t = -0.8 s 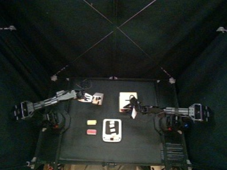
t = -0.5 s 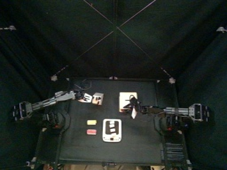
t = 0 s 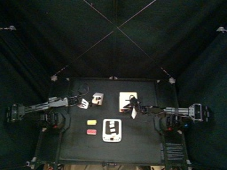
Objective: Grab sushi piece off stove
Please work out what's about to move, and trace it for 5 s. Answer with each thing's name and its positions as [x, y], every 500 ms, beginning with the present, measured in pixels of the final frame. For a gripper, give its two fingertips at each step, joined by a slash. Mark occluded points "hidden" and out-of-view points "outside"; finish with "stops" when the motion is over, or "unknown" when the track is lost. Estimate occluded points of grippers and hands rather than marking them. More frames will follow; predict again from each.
left gripper: [92, 106]/[92, 103] [92, 111]/[92, 108] [95, 113]/[95, 111] [97, 117]/[97, 115] [97, 120]/[97, 117] [95, 120]/[95, 117] [92, 119]/[93, 117] stops
right gripper: [124, 113]/[123, 108] [124, 113]/[123, 108] [125, 114]/[125, 109] [126, 116]/[127, 112] [125, 119]/[125, 115] [123, 121]/[123, 117] [119, 124]/[117, 119] [117, 129]/[115, 124] [116, 134]/[113, 129] stops

